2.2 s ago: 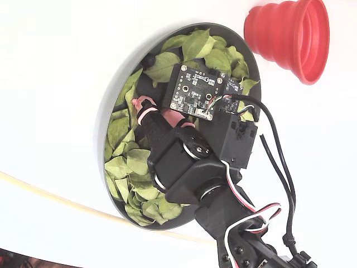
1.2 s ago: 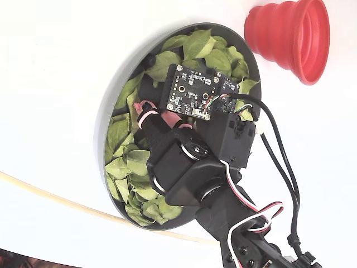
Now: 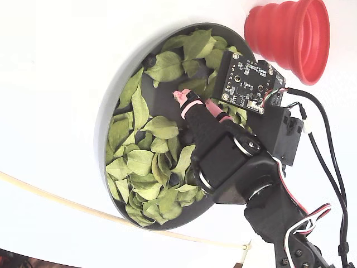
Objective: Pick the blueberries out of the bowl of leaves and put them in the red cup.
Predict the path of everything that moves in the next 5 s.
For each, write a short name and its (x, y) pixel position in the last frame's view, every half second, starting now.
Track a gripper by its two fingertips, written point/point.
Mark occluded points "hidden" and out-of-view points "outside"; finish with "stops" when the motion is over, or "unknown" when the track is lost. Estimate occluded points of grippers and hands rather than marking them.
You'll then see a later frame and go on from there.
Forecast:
oval green leaf: (202, 89) (226, 94) (259, 89) (292, 85) (325, 80) (343, 76) (335, 70) (332, 65) hidden hidden hidden
gripper: (198, 100)/(195, 98) (217, 105)/(214, 104) (238, 105)/(236, 104) (271, 95)/(269, 93) (305, 85)/(303, 83) (327, 80)/(325, 77) (322, 74)/(321, 72) (321, 64)/(320, 62) (318, 60)/(315, 52) (311, 64)/(307, 55) (321, 67)/(317, 58)

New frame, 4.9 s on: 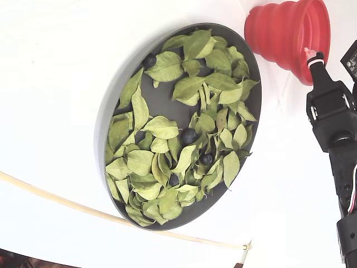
gripper: (319, 67)/(316, 58) (329, 72)/(326, 63) (326, 79)/(322, 70) (323, 90)/(319, 81) (316, 106)/(311, 98) (300, 126)/(295, 118) (287, 143)/(283, 136) (273, 160)/(267, 153) (268, 172)/(262, 166) (254, 184)/(248, 178) (250, 182)/(244, 176)

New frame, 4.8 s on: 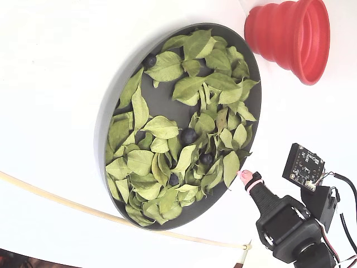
gripper: (254, 182)/(248, 176) (244, 183)/(238, 177) (232, 183)/(225, 176) (214, 185)/(206, 178) (215, 175)/(208, 168) (214, 169)/(207, 161) (216, 164)/(210, 156) (215, 161)/(208, 154) (212, 162)/(205, 155) (209, 165)/(202, 158) (206, 166)/(200, 159)

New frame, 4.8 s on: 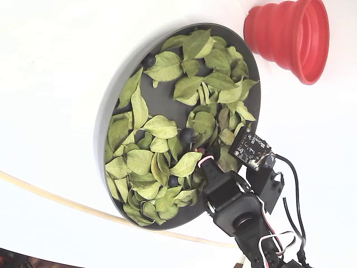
curled green leaf: hidden hidden hidden hidden hidden (205, 181) (211, 179) (220, 176) (228, 173) (235, 169) (242, 164)
dark blueberry: (173, 181) (173, 181) (173, 181) (173, 181) (171, 183) (168, 186) stops
gripper: (208, 166)/(202, 158) (197, 174)/(192, 167) (192, 179)/(188, 175) (190, 179)/(188, 176) (199, 169)/(197, 166) (206, 163)/(203, 160) (218, 158)/(216, 156) (229, 156)/(227, 154) (237, 153)/(235, 151) (245, 151)/(244, 149) (250, 143)/(248, 141)

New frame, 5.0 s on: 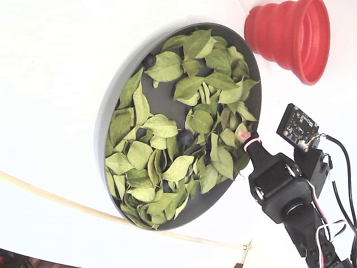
curled green leaf: (242, 164) (261, 151) (280, 137) (301, 122) (321, 107) (318, 98) (316, 90) (316, 87) (313, 82) hidden hidden
gripper: (250, 143)/(248, 141) (276, 130)/(275, 127) (292, 118)/(290, 115) (314, 103)/(313, 100) (335, 89)/(334, 86) (332, 80)/(331, 77) (331, 73)/(330, 70) (328, 69)/(327, 66) (325, 68)/(322, 59) (317, 70)/(313, 62) (316, 77)/(313, 69)

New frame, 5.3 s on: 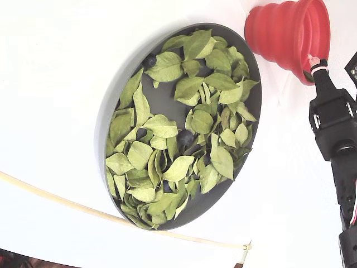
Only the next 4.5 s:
gripper: (322, 74)/(319, 66) (335, 78)/(332, 70) (311, 78)/(307, 71) (311, 77)/(308, 69) (281, 84)/(276, 77) (275, 78)/(270, 72) (253, 83)/(247, 77) (228, 84)/(221, 78) (201, 88)/(193, 83) (182, 83)/(173, 80)

